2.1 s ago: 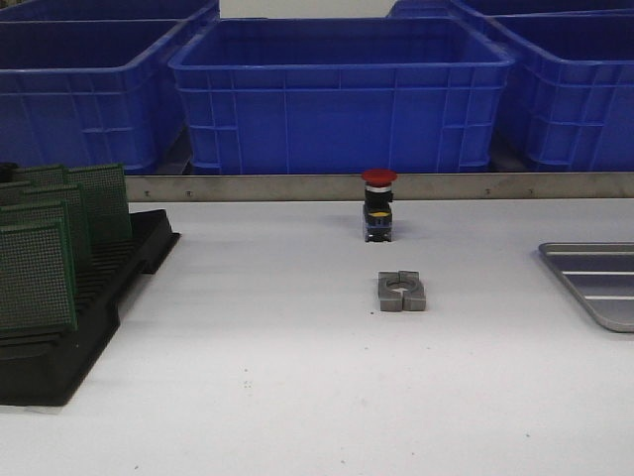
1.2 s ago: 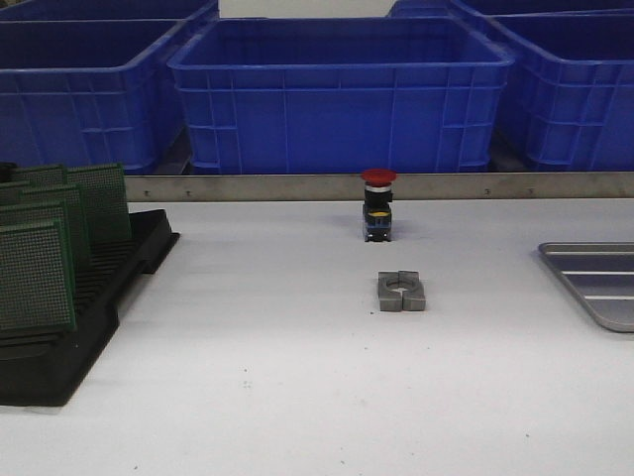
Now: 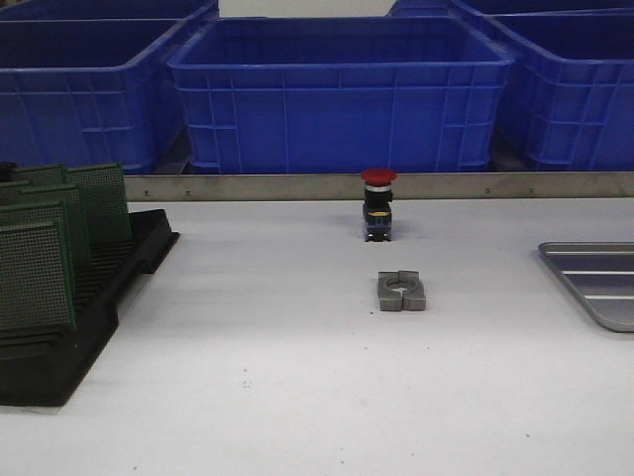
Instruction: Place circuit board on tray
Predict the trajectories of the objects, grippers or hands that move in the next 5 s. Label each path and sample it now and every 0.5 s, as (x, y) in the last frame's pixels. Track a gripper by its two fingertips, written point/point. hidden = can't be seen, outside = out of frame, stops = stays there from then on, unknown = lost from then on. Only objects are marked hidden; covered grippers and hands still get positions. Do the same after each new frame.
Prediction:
green perforated circuit board: (29, 278) (28, 278) (34, 260) (105, 166) (245, 68) (299, 73) (354, 78) stops
robot's left gripper: outside (41, 241)/(28, 268) (50, 293)/(44, 303) (132, 152)/(131, 152) (280, 63)/(280, 63) (373, 67)/(373, 67) stops
robot's right gripper: outside outside outside outside outside outside outside outside (623, 86)/outside (398, 144)/(424, 121) (378, 143)/(381, 141)

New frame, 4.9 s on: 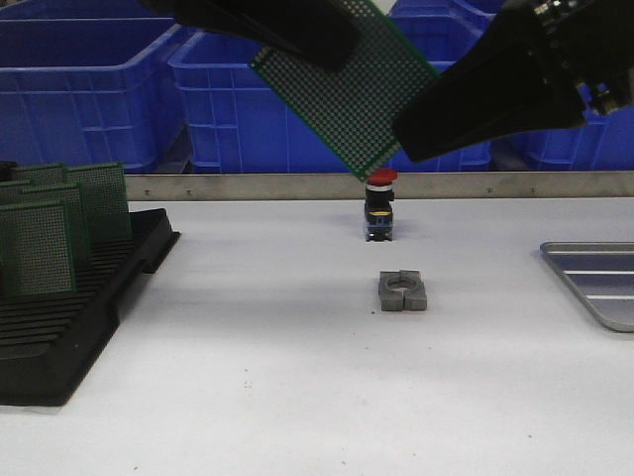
green perforated circuit board: (353, 78) (358, 88) (428, 154) (590, 176) (602, 232) (606, 271) (610, 281) stops
green perforated circuit board: (35, 249) (35, 249) (35, 249) (35, 249) (35, 249) (35, 249) (35, 249) (34, 249) (28, 251) (81, 196) (240, 152)
robot's left gripper: (374, 67)/(374, 67) (375, 65)/(374, 65) (375, 65)/(374, 65) (375, 65)/(374, 65) (375, 65)/(374, 65) (361, 66)/(360, 67) (136, 152)/(120, 176) (71, 215)/(55, 245) (68, 264)/(66, 268) (121, 193)/(121, 194) (282, 142)/(282, 142)
robot's right gripper: (373, 146)/(385, 141) (376, 143)/(377, 143) (388, 199)/(389, 199) (614, 216)/(615, 217) outside (629, 258)/outside (629, 255)/outside (629, 255)/outside (629, 255)/outside (620, 204)/outside (500, 139)/(523, 124)

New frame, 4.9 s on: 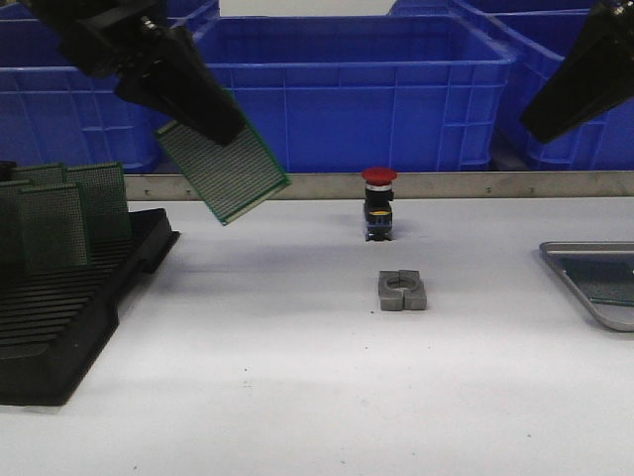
green perforated circuit board: (223, 157) (346, 120) (367, 102) (403, 121) (495, 186) (632, 235) (619, 278) (616, 287) stops
robot's left gripper: (259, 151)/(259, 151) (387, 102)/(387, 102) (420, 60)/(421, 59) (418, 61)/(425, 55) (416, 62)/(429, 50) (416, 62)/(429, 50) (416, 62)/(429, 51) (379, 58)/(379, 58) (235, 33)/(235, 33) outside outside
robot's right gripper: (522, 132)/(551, 120) (390, 148)/(406, 125) (382, 124)/(390, 118) (386, 125)/(387, 124) (497, 215)/(498, 216) outside (627, 243)/outside outside outside outside outside

